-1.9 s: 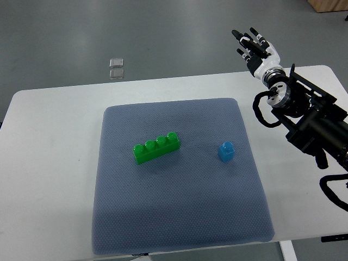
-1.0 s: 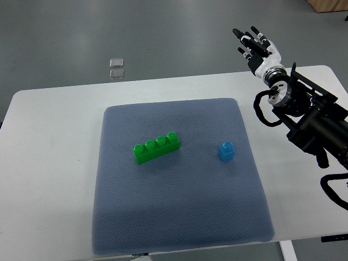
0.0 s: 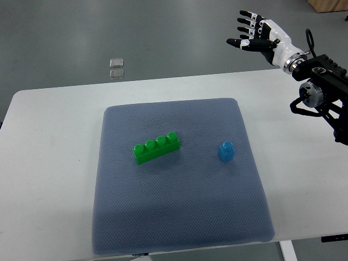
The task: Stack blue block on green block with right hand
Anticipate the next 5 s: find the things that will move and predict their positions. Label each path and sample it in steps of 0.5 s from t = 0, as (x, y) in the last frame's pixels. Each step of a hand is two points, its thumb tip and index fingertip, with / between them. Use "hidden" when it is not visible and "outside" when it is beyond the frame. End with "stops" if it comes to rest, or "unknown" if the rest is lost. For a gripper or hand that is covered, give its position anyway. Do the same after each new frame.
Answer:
right robot hand: (227, 41)/(241, 12) (224, 86)/(216, 53) (224, 123)/(198, 90) (237, 145)/(201, 118) (236, 153)/(203, 127) (234, 159)/(204, 133) (231, 159)/(203, 133) (230, 159)/(203, 134) (228, 158)/(204, 138) (227, 156)/(208, 143) (225, 154)/(211, 146)

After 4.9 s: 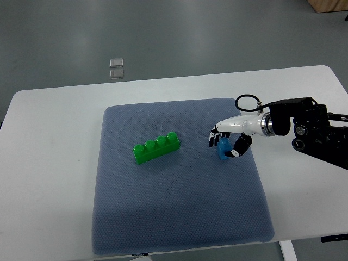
blue block: (225, 148) (224, 150) (224, 151) (222, 145) (206, 128) (172, 129) (159, 131) (161, 134) (162, 134) (161, 136) (161, 139)
right robot hand: (225, 154)/(210, 146) (225, 155)/(212, 149) (224, 156)/(214, 151) (221, 151)/(213, 147) (205, 134)/(197, 130) (172, 135)/(163, 131) (160, 137)/(150, 133) (162, 140)/(152, 136) (162, 140)/(153, 136) (161, 141)/(152, 138) (161, 144)/(152, 141)

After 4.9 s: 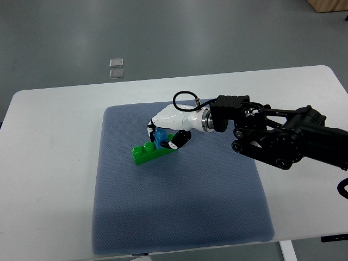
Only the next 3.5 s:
right robot hand: (161, 144)/(152, 141) (162, 144)/(153, 141) (163, 145)/(151, 140) (167, 144)/(143, 130) (175, 102)/(160, 74) (184, 52)/(183, 9) (213, 41)/(229, 23) (210, 49)/(225, 41)

